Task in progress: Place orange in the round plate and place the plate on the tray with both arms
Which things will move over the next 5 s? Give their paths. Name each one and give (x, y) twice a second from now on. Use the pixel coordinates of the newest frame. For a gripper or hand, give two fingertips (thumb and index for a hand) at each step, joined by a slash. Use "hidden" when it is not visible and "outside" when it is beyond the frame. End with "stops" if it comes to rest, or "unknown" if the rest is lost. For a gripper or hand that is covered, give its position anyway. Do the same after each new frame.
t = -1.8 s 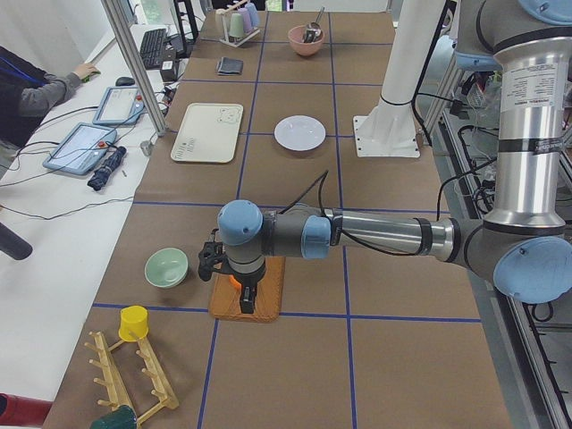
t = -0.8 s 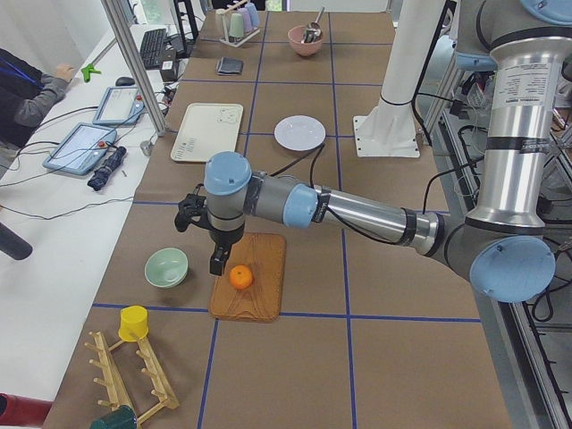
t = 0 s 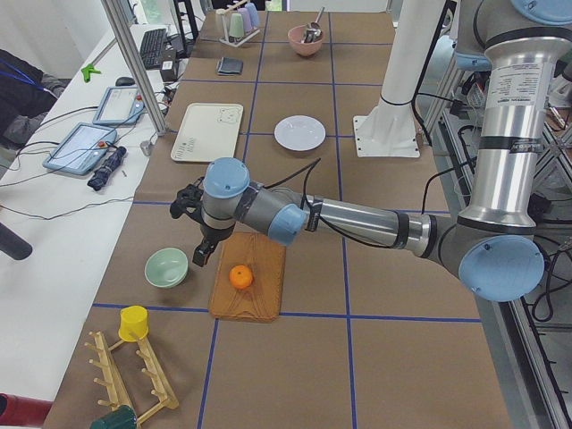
orange: (240, 277) (240, 277) (240, 277) (240, 277) (240, 277) (238, 260) (233, 234) (249, 196) (272, 153) (292, 125) (300, 130)
robot's left gripper: (203, 262)/(221, 237) (215, 274)/(230, 249) (226, 283)/(239, 259) (232, 284)/(244, 261) (236, 288)/(248, 265) (237, 288)/(247, 270) (232, 255)/(242, 237) (236, 186)/(242, 170) (270, 141)/(271, 129) (296, 133)/(295, 123) (301, 138)/(300, 128)
robot's right gripper: (269, 5)/outside (267, 18)/(266, 11) (269, 24)/(269, 17) (270, 25)/(270, 18) (270, 25)/(270, 18) (270, 25)/(270, 18) (270, 25)/(270, 18) (269, 25)/(270, 19) (269, 28)/(271, 23) stops

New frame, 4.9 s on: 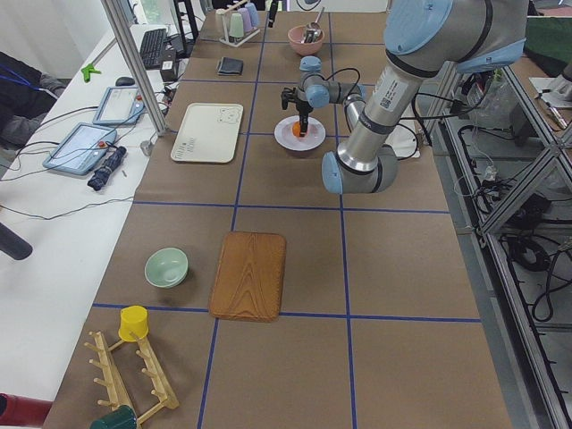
robot's left gripper: (301, 137)/(300, 127) (299, 135)/(299, 123) (277, 134)/(281, 120) (235, 171)/(247, 155) (225, 235)/(236, 212) (213, 303)/(227, 273) (221, 321)/(234, 289) (225, 324)/(238, 292) stops
robot's right gripper: (270, 31)/(271, 26) (270, 31)/(271, 26) (269, 33)/(272, 30) (268, 44)/(274, 44) (277, 65)/(285, 69) (302, 90)/(309, 94) (313, 109)/(318, 113) (315, 119)/(317, 120) (314, 121)/(317, 122) (312, 124)/(315, 125) (308, 126)/(311, 127)

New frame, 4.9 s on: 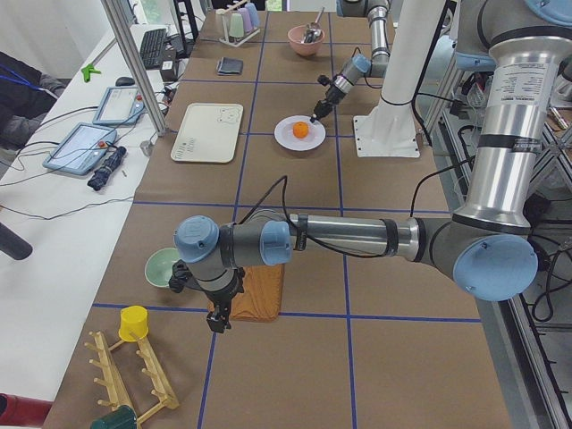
orange: (300, 130) (299, 130) (296, 128) (276, 123) (252, 116) (228, 110) (217, 115) (208, 122) (199, 129) stops
round white plate: (299, 133) (299, 134) (296, 133) (278, 125) (257, 115) (235, 106) (224, 112) (215, 120) (207, 128) stops
robot's left gripper: (227, 326)/(240, 294) (227, 326)/(240, 294) (227, 326)/(240, 293) (227, 325)/(239, 293) (228, 324)/(237, 291) (229, 325)/(238, 292) (230, 325)/(239, 292) (230, 325)/(239, 292) (229, 324)/(238, 291) (232, 326)/(240, 293) (244, 321)/(252, 288)
robot's right gripper: (309, 125)/(312, 126) (308, 128)/(309, 129) (304, 122)/(306, 123) (296, 113)/(297, 114) (277, 98)/(278, 99) (253, 92)/(253, 93) (222, 104)/(223, 104) (216, 112)/(218, 113) (222, 109)/(231, 116) (234, 104)/(246, 105) (241, 76)/(249, 69)

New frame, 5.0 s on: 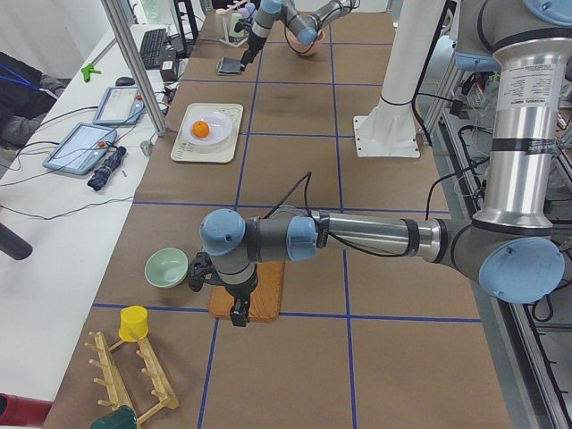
person's hand: outside outside outside outside outside outside outside outside outside (54, 76)/(63, 85) (68, 68)/(76, 77)
robot's right gripper: (241, 73)/(249, 66) (253, 35)/(254, 26) (273, 10)/(270, 1) (281, 6)/outside (287, 7)/outside (291, 3)/outside stops

